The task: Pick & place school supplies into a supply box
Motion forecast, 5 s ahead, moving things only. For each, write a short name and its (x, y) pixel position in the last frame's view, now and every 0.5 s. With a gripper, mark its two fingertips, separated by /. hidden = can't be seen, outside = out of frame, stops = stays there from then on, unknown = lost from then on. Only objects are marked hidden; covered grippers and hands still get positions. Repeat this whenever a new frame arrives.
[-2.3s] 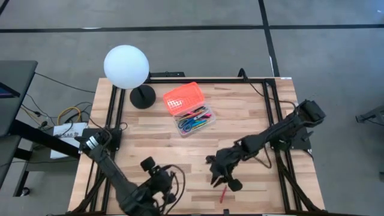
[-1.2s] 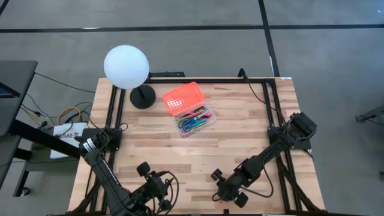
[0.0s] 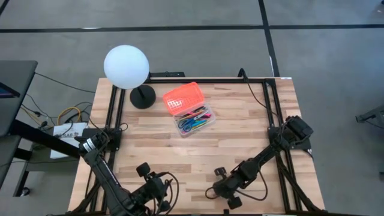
red pen: hidden hidden hidden (203, 124) (197, 115) (196, 113) (194, 113) (194, 114) (193, 114) (193, 117) (193, 126)
supply box with orange lid: (190, 110) (190, 110) (190, 110) (190, 110) (190, 110) (190, 110) (190, 110) (190, 110) (189, 110) (189, 112) (189, 120)
robot's left gripper: (168, 172)/(172, 178) (169, 171)/(173, 177) (170, 169)/(174, 175) (170, 169)/(174, 175) (174, 162)/(178, 168) (179, 148)/(184, 153) (179, 145)/(184, 149) stops
robot's right gripper: (219, 190)/(219, 190) (218, 189)/(218, 189) (213, 173)/(213, 172) (204, 136)/(204, 136) (202, 118)/(202, 118) (199, 116)/(199, 115) (199, 115)/(199, 114) (199, 116)/(199, 110) (196, 120)/(196, 116) (195, 127)/(195, 123) (198, 137)/(197, 133)

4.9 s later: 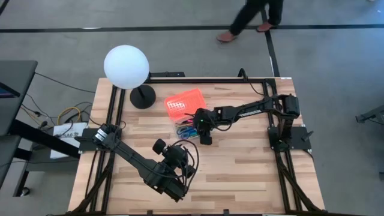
red pen: (193, 122) (194, 136) (195, 151) (197, 155) (200, 157) (202, 158) (204, 157) stops
supply box with orange lid: (190, 116) (188, 130) (187, 144) (188, 149) (190, 151) (192, 153) stops
robot's left gripper: (182, 145)/(187, 149) (179, 145)/(184, 149) (178, 148)/(181, 153) (173, 160)/(174, 166) (168, 170)/(170, 176) (164, 149)/(167, 154) (160, 135)/(162, 141) (163, 130)/(166, 135) (163, 134)/(166, 138) (162, 137)/(165, 142) (162, 141)/(164, 146)
robot's right gripper: (197, 134)/(197, 130) (199, 148)/(198, 144) (203, 163)/(201, 159) (208, 170)/(206, 165) (208, 171)/(206, 166) (205, 162)/(204, 157) (211, 167)/(212, 162) (223, 170)/(226, 165) (225, 161)/(228, 158) (227, 168)/(229, 164) (222, 166)/(224, 163)

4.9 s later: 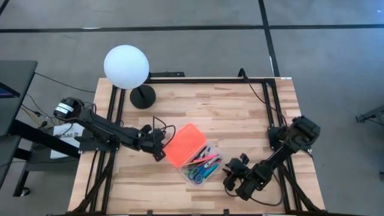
supply box with orange lid: (193, 155) (191, 157) (188, 157) (187, 159) stops
robot's left gripper: (162, 140)/(164, 145) (160, 146)/(162, 150) (155, 154)/(158, 158) (156, 164)/(159, 168) (157, 167)/(160, 171) (156, 169)/(159, 173) (153, 163)/(155, 168) (156, 161)/(157, 167) (160, 159)/(160, 164) (164, 159)/(165, 165) (165, 160)/(166, 165)
robot's right gripper: (222, 168)/(225, 164) (219, 161)/(222, 158) (217, 155)/(220, 151) (216, 152)/(218, 149) (214, 152)/(215, 148) (214, 152)/(214, 149) (217, 161)/(217, 157) (218, 168)/(218, 163) (219, 174)/(218, 165) stops

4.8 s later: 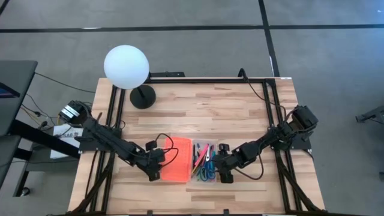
supply box with orange lid: (189, 160) (189, 161) (190, 161) (192, 161) (196, 160) stops
robot's left gripper: (165, 159)/(166, 165) (165, 160)/(165, 166) (167, 162)/(167, 168) (171, 162)/(171, 167) (178, 159)/(178, 165) (184, 151)/(184, 157) (185, 152)/(185, 158) (186, 148)/(186, 157) (185, 149)/(186, 157) (184, 149)/(185, 158) (182, 151)/(183, 159)
robot's right gripper: (219, 173)/(218, 163) (219, 172)/(218, 163) (219, 172)/(218, 163) (219, 172)/(218, 162) (218, 172)/(217, 162) (216, 171)/(215, 161) (215, 169)/(214, 160) (211, 167)/(211, 157) (215, 165)/(215, 156) (214, 164)/(214, 154) (205, 167)/(206, 157)

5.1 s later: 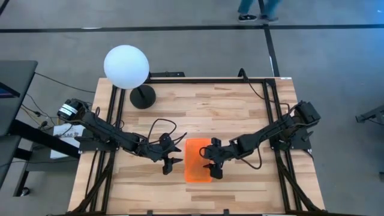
supply box with orange lid: (198, 160) (198, 158) (197, 157) (197, 151) (197, 147) stops
robot's left gripper: (182, 151)/(183, 159) (182, 151)/(183, 160) (182, 154)/(183, 162) (182, 149)/(184, 157) (182, 143)/(184, 150) (181, 140)/(183, 148) (183, 144)/(185, 152) (183, 141)/(185, 149) stops
robot's right gripper: (205, 167)/(206, 158) (206, 166)/(206, 157) (204, 161)/(205, 152) (202, 152)/(204, 144) (200, 147)/(203, 142) (209, 147)/(209, 142) (215, 149)/(215, 145) (212, 146)/(212, 141) stops

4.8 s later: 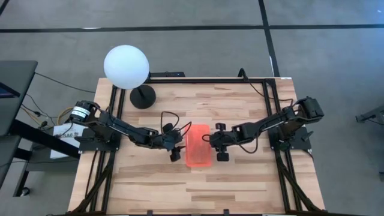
robot's left gripper: (184, 138)/(186, 146) (184, 139)/(186, 147) (184, 138)/(186, 146) (184, 138)/(186, 145) (183, 137)/(185, 144) (182, 140)/(184, 147) (182, 143)/(185, 150) (187, 137)/(189, 145) (176, 123)/(176, 132) (168, 116)/(170, 126) (179, 117)/(178, 127)
robot's right gripper: (211, 147)/(211, 142) (210, 146)/(209, 142) (208, 146)/(208, 142) (207, 149)/(207, 145) (212, 148)/(212, 145) (216, 144)/(216, 140) (215, 137)/(216, 134) (220, 134)/(221, 130) (237, 130)/(237, 126) (246, 122)/(246, 119) (250, 120)/(250, 117)

